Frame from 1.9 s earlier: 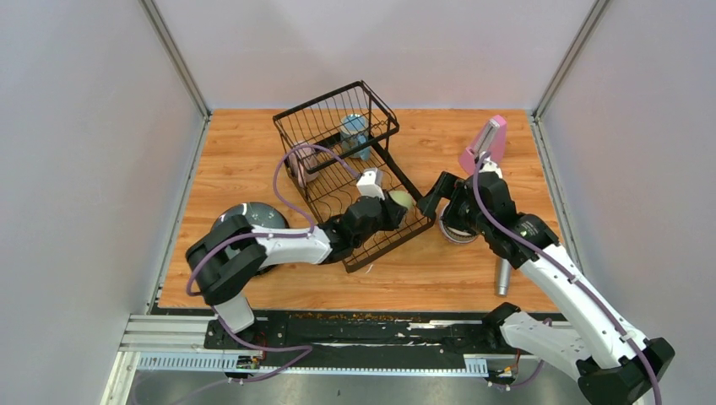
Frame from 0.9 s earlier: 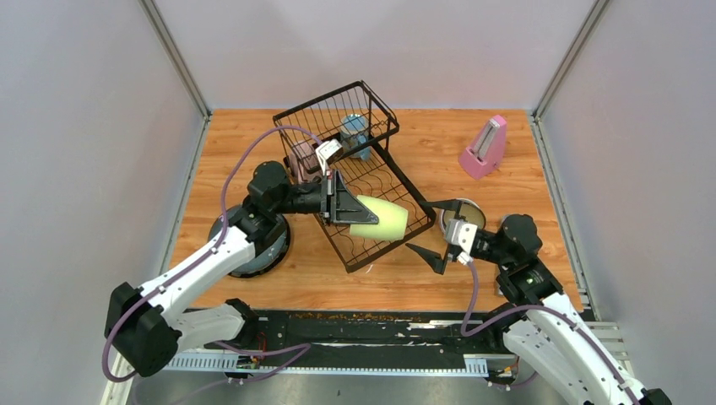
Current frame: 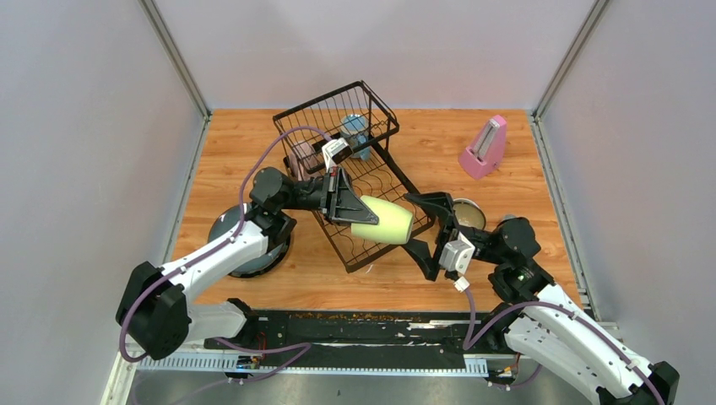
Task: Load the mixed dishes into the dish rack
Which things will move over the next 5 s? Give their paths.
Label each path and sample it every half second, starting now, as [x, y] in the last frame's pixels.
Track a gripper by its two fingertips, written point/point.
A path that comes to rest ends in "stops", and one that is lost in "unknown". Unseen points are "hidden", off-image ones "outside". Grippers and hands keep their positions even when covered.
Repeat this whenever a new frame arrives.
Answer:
light green mug: [381, 220] [381, 220] [380, 218] [376, 219] [367, 211] [365, 198] [364, 195] [359, 194] [357, 193] [355, 191] [349, 184]
left gripper: [379, 223]/[374, 216] [380, 222]/[374, 215] [375, 216]/[370, 210] [361, 204]/[357, 196] [342, 216]/[328, 198] [325, 230]/[299, 202] [323, 232]/[293, 203] [325, 229]/[295, 199] stops
right gripper: [405, 196]/[402, 244] [395, 203]/[390, 243] [392, 200]/[385, 241] [390, 200]/[379, 238] [375, 195]/[367, 221] [354, 183]/[361, 206] [342, 179]/[356, 205] [337, 178]/[350, 205] [346, 179]/[353, 208] [355, 184]/[357, 213] [357, 183]/[356, 210]

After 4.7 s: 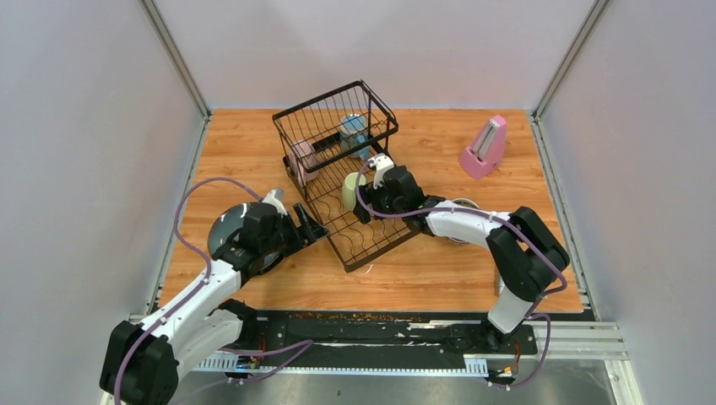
light green mug: [354, 190] [345, 179] [337, 167] [333, 159] [328, 152] [322, 144] [323, 146] [325, 150] [328, 155] [333, 167] [333, 169]
black wire dish rack: [352, 177] [350, 174] [348, 171] [345, 166] [342, 162] [341, 160] [344, 164] [347, 170] [350, 176] [355, 191] [356, 194]
pink mug: [304, 162] [303, 160] [301, 158] [299, 154] [296, 151] [296, 150] [297, 153] [299, 158] [301, 162] [306, 174] [307, 176]
light blue mug: [355, 135] [352, 133] [350, 130] [348, 126] [345, 123] [344, 121] [346, 125] [349, 131] [352, 136] [358, 147] [359, 149]
right gripper: [360, 188]/[360, 217] [353, 178]/[352, 203] [346, 168]/[345, 189] [342, 162]/[342, 181] [338, 156]/[338, 172] [333, 149]/[332, 165] [335, 169]/[334, 189] [340, 198]/[338, 222] [345, 226]/[343, 256] [358, 235]/[356, 267] [442, 208]/[444, 228]

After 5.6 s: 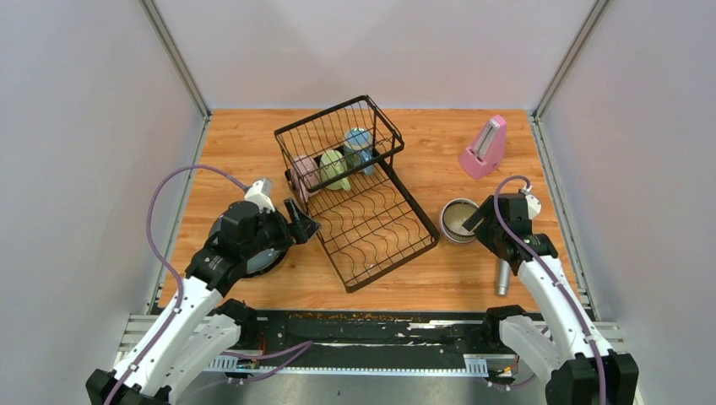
dark bowl with beige interior: [462, 218] [463, 220] [468, 213] [446, 206] [422, 222] [413, 225] [398, 231] [388, 228] stops
left gripper: [320, 226]/[288, 199] [330, 230]/[298, 206] [358, 229]/[329, 202] [394, 216]/[374, 190] [407, 228]/[404, 209] [400, 227]/[397, 216] [387, 228]/[381, 220] [381, 223]/[374, 216] [381, 222]/[375, 214] [381, 219]/[373, 211] [381, 217]/[370, 207]
right gripper: [471, 216]/[465, 227] [478, 223]/[473, 232] [483, 220]/[481, 228] [459, 211]/[464, 220] [436, 222]/[442, 229] [424, 224]/[434, 234] [400, 228]/[420, 244] [396, 228]/[411, 235] [395, 230]/[408, 235] stops

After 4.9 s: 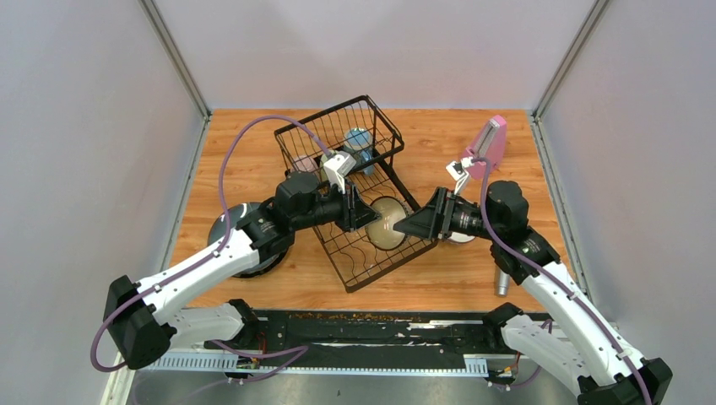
left gripper: [381, 217]/[371, 208] [374, 219]/[355, 202] [362, 223]/[335, 200] [319, 225]/[288, 213] [308, 224]/[277, 213] [309, 224]/[277, 213] [315, 224]/[286, 211] [322, 227]/[294, 209] stops
right gripper: [394, 227]/[405, 232] [393, 226]/[404, 232] [392, 224]/[403, 230] [374, 210]/[385, 230] [364, 225]/[382, 240] [348, 226]/[370, 245] [361, 224]/[376, 245] [392, 227]/[405, 238] [393, 228]/[406, 236] stops

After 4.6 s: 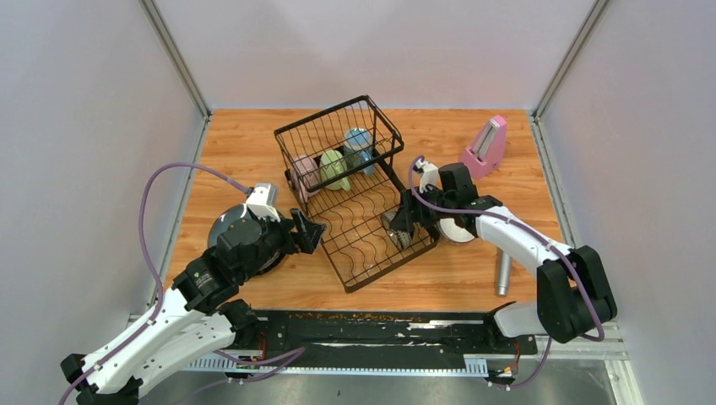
dark bowl with beige interior: [398, 229] [398, 229] [397, 229] [397, 229] [398, 229] [399, 223] [396, 215] hidden hidden hidden hidden
left gripper: [324, 227]/[296, 209] [326, 227]/[298, 209] [327, 227]/[299, 209] [327, 227]/[299, 209] [327, 227]/[299, 209] [325, 227]/[297, 209] [317, 226]/[287, 210] [305, 225]/[274, 213] stops
right gripper: [393, 225]/[407, 234] [390, 223]/[405, 231] [388, 222]/[404, 230] [387, 223]/[403, 230] [389, 224]/[404, 230] [389, 221]/[404, 228] [380, 209]/[396, 215] [370, 195]/[389, 196] [368, 192]/[387, 193] [366, 197]/[386, 194] [373, 191]/[388, 197]

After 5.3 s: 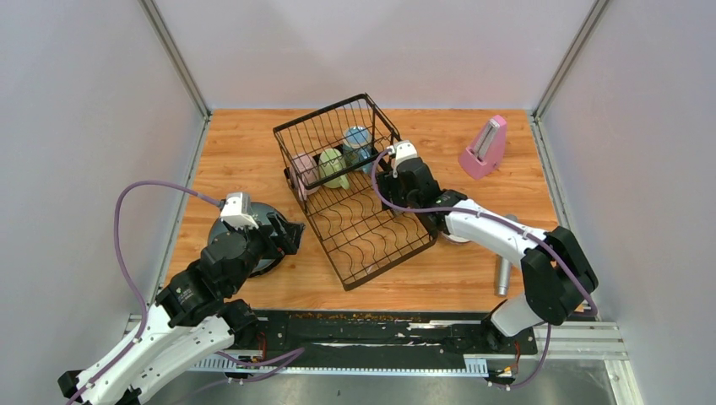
left gripper: [303, 225]/[272, 213] [304, 226]/[273, 213] [305, 226]/[274, 213] [307, 226]/[275, 213] [311, 226]/[279, 213] [324, 230]/[294, 213] [328, 231]/[299, 213] [331, 233]/[304, 213] [334, 234]/[307, 213] [337, 235]/[311, 214] [339, 236]/[313, 215]
right gripper: [380, 185]/[388, 200] [377, 182]/[385, 200] [378, 183]/[384, 202] [389, 176]/[390, 204] [454, 184]/[443, 211] [469, 219]/[476, 227] stops

